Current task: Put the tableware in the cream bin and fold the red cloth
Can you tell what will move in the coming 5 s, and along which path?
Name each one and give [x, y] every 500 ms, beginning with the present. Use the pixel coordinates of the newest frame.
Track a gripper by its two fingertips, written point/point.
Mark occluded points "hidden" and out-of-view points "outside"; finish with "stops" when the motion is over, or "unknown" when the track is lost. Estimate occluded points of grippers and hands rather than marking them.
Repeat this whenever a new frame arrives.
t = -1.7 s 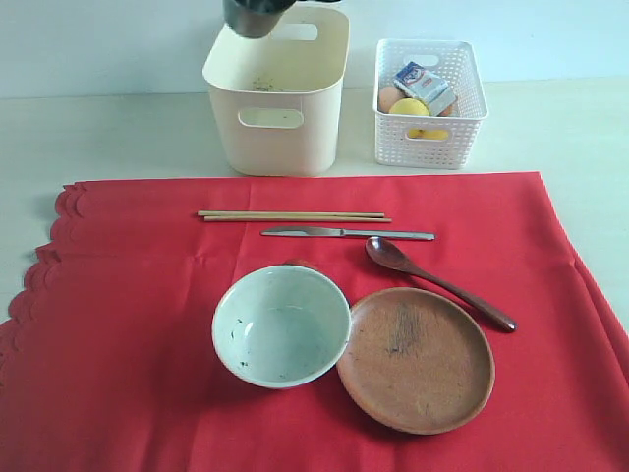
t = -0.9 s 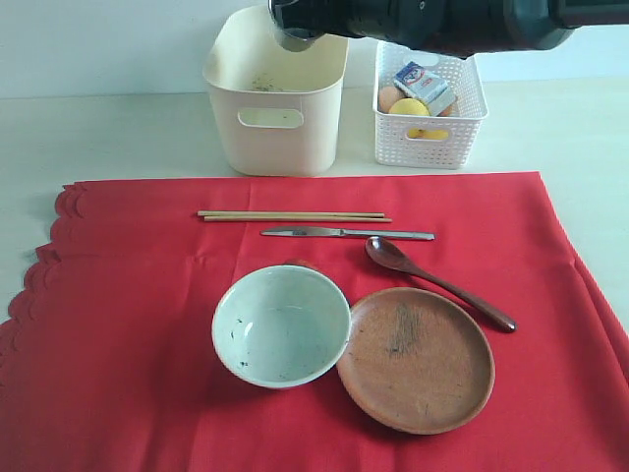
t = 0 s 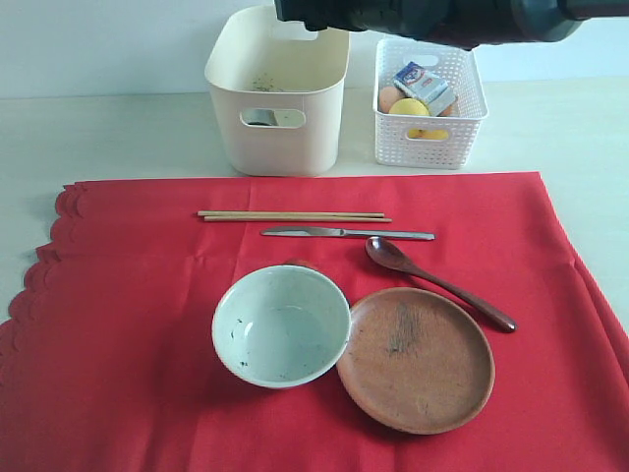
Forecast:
pale green bowl: [281, 326] [281, 326] [281, 326] [281, 326] [281, 326] [281, 326] [281, 326] [280, 327] [272, 325] [257, 285] [223, 154]
robot's right gripper: outside outside outside [290, 56]/[336, 33] [239, 104]/[284, 74] [279, 210]/[316, 176] [286, 278]/[319, 243] [302, 296]/[313, 285] [303, 293]/[308, 289] [286, 252]/[290, 249] [271, 131]/[274, 128]

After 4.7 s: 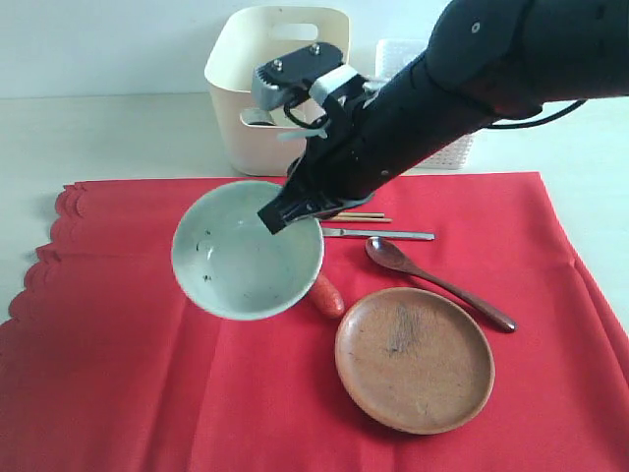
pale green bowl: [248, 250] [207, 89] [198, 2] [250, 0] [267, 11] [273, 18] [288, 96] stops
robot's right gripper: [282, 212]/[285, 209] [250, 54]/[254, 52] outside outside outside/[312, 0] [313, 7]/[319, 7] [295, 1]/[337, 7] outside outside [415, 70]/[461, 41] [399, 199]/[436, 170]

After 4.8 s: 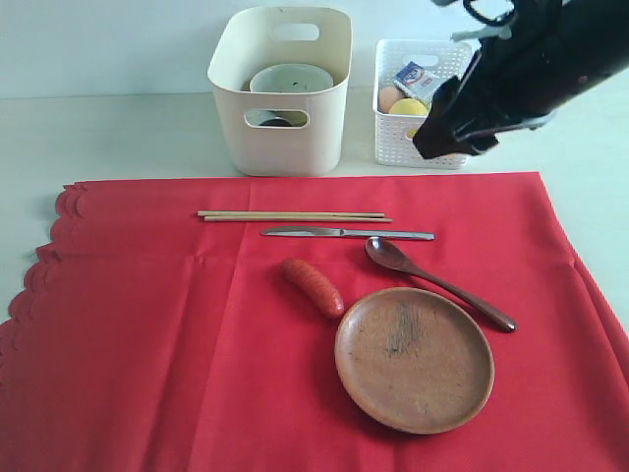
red sausage: [313, 287] [313, 287] [313, 287] [313, 281] [313, 281] [304, 243] [325, 114] hidden [415, 8] [421, 15] [423, 56]
robot's right gripper: [416, 146]/[458, 118] [337, 260]/[367, 227] [311, 281]/[342, 246] [308, 294]/[337, 260] [315, 303]/[331, 280] [310, 288]/[326, 265] [298, 161]/[323, 141] [417, 3]/outside [410, 27]/[437, 23] [408, 44]/[434, 40] [415, 44]/[448, 41]

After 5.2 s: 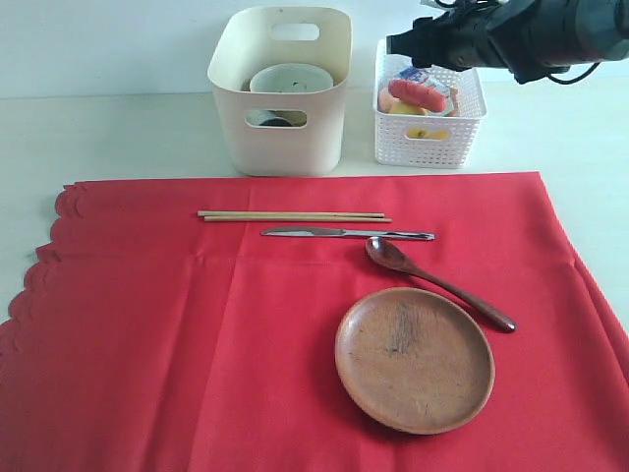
dark wooden spoon: [434, 280] [434, 280] [434, 280] [434, 280] [434, 280] [434, 280] [434, 280] [441, 275] [451, 267] [454, 264] [453, 215]
robot's right gripper: [410, 45]/[453, 43] [389, 8]/[436, 6] [382, 13]/outside [427, 85]/[471, 67] [451, 188]/[493, 167] [434, 236]/[472, 216] [422, 282]/[456, 262] [430, 279]/[463, 258] [453, 272]/[462, 263] [454, 275]/[461, 269] [450, 233]/[458, 227]

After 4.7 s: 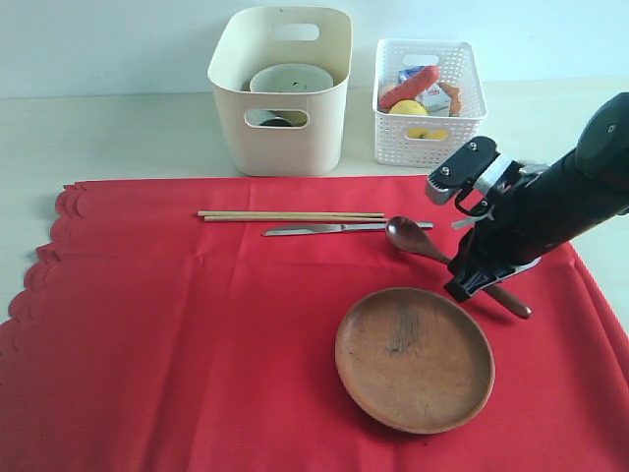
dark wooden spoon: [454, 265] [452, 182] [433, 31] [390, 30] [346, 29] [302, 28] [279, 102] hidden hidden hidden hidden
robot's right gripper: [453, 273]/[460, 267] [452, 197]/[460, 191] [419, 28]/[429, 25] [348, 1]/outside [291, 7]/[299, 5] [295, 29]/[304, 27] [283, 28]/[317, 19] [300, 41]/[330, 20] [340, 77]/[369, 53] [345, 155]/[371, 132] [312, 198]/[332, 177]

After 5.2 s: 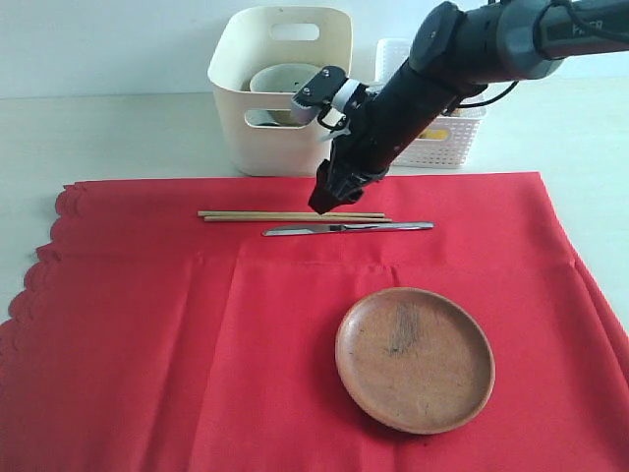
pair of wooden chopsticks: [295, 216] [295, 216] [296, 218] [297, 219] [299, 220] [301, 219] [303, 218] [305, 217] [293, 185] [281, 152] [269, 119]
steel table knife: [347, 228] [347, 228] [348, 231] [350, 234] [351, 237] [350, 239] stops
robot's right gripper: [313, 208]/[331, 185] [302, 231]/[315, 203] [301, 234]/[310, 215] [304, 232]/[309, 221] [304, 238]/[313, 221] [307, 237]/[319, 212] [305, 229]/[319, 204] [315, 229]/[329, 205] [320, 225]/[325, 216] [319, 210]/[323, 201] [284, 138]/[290, 129]

